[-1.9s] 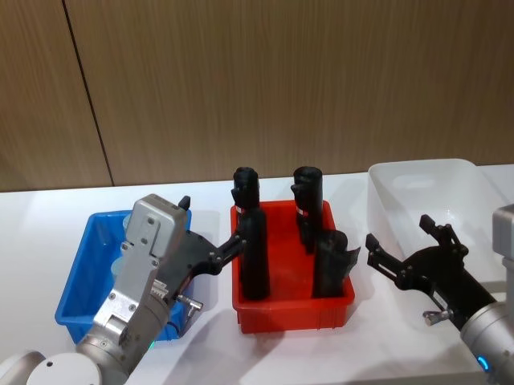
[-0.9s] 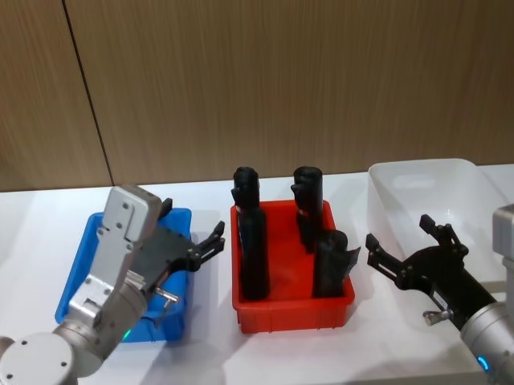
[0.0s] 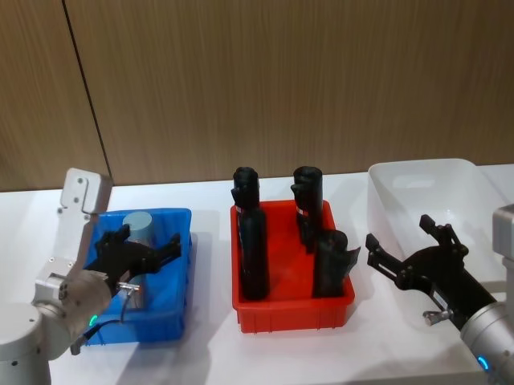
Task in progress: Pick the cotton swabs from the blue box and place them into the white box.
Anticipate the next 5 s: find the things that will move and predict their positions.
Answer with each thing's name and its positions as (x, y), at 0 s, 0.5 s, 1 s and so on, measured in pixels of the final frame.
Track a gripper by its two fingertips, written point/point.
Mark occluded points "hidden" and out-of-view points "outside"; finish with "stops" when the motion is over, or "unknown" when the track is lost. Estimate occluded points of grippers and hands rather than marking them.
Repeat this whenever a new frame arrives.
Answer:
cotton swab jar with blue lid: (133, 282) (133, 282) (133, 282) (133, 282) (133, 282) (134, 278) (139, 260) (161, 242) (193, 240) (226, 248) (259, 264)
robot's left gripper: (130, 231)/(177, 241) (104, 255)/(152, 258) (98, 267)/(146, 269) (108, 271)/(153, 274) (116, 269)/(156, 273) (124, 266)/(153, 270) (127, 246)/(157, 251) (151, 225)/(180, 235) (186, 219)/(212, 234) (221, 225)/(244, 245) (261, 239)/(278, 267)

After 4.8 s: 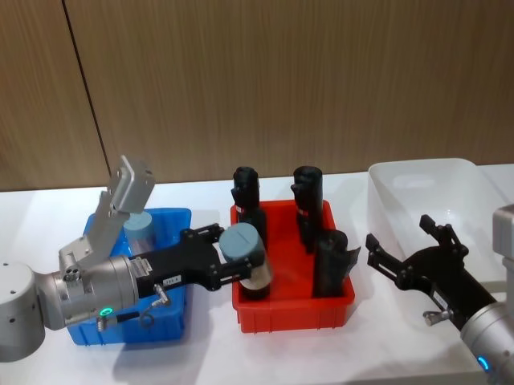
cotton swab jar with blue lid: (246, 257) (279, 276) (297, 288) (303, 294) stops
robot's left gripper: (246, 233)/(265, 257) (282, 249)/(296, 281) (304, 262)/(314, 298) (309, 266)/(318, 303) stops
robot's right gripper: (369, 238)/(420, 219) (369, 238)/(420, 219) (366, 240)/(416, 220) (363, 250)/(408, 223) (377, 264)/(417, 232) (379, 298)/(410, 259) (358, 328)/(381, 280) (323, 339)/(343, 286) (293, 336)/(314, 283) (279, 331)/(300, 279) (277, 321)/(294, 283)

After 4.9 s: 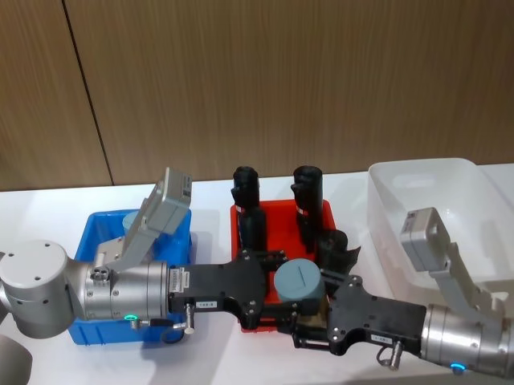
cotton swab jar with blue lid: (304, 296) (304, 295) (311, 292) (341, 280) (388, 249) (423, 218) (451, 214) (479, 282) (478, 282) hidden hidden
robot's left gripper: (311, 268)/(320, 305) (311, 268)/(320, 305) (308, 259)/(320, 315) (308, 259)/(320, 315) (308, 259)/(320, 315) (308, 259)/(320, 315) (308, 259)/(320, 315) (308, 259)/(320, 315) (303, 250)/(322, 303) (290, 238)/(318, 285) (273, 226)/(308, 269)
robot's right gripper: (277, 323)/(295, 281) (279, 318)/(293, 284) (283, 318)/(297, 283) (310, 302)/(326, 270) (358, 267)/(377, 242) (394, 228)/(418, 212) (420, 205)/(448, 195) (422, 204)/(463, 191) (410, 212)/(451, 198) (389, 225)/(433, 208) (374, 234)/(422, 216)

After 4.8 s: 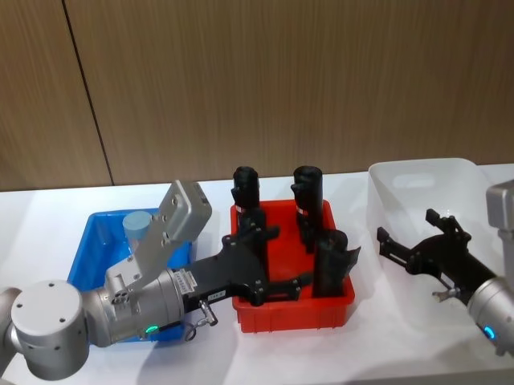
black garbage bag roll: (331, 265) (331, 265) (331, 265) (331, 265) (331, 265) (331, 265) (331, 265) (331, 265) (331, 265) (332, 258) (334, 240)
robot's left gripper: (281, 231)/(313, 276) (262, 220)/(300, 260) (240, 212)/(284, 247) (214, 205)/(263, 235) (191, 201)/(244, 226) stops
robot's right gripper: (379, 231)/(426, 213) (370, 237)/(420, 218) (369, 238)/(420, 219) (369, 238)/(421, 219) (369, 238)/(420, 219) (368, 239)/(419, 220) (350, 256)/(397, 234) (328, 267)/(371, 242) (316, 263)/(356, 238) (310, 257)/(343, 236) (311, 252)/(331, 240)

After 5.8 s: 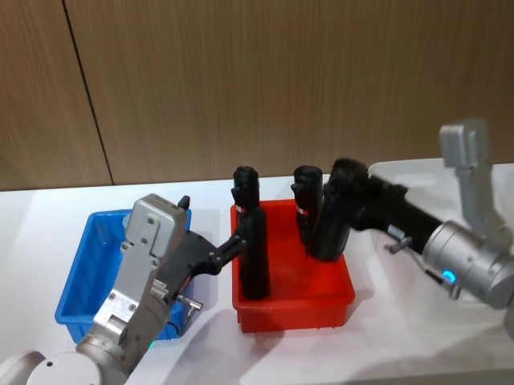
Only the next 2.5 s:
black garbage bag roll: (338, 210) (379, 189) (419, 169) (437, 173) (439, 195) (442, 217)
robot's right gripper: (327, 185)/(349, 174) (381, 130)/(406, 119) (417, 126)/(443, 116) (425, 160)/(448, 152) (428, 179)/(458, 171) (427, 178)/(471, 167)

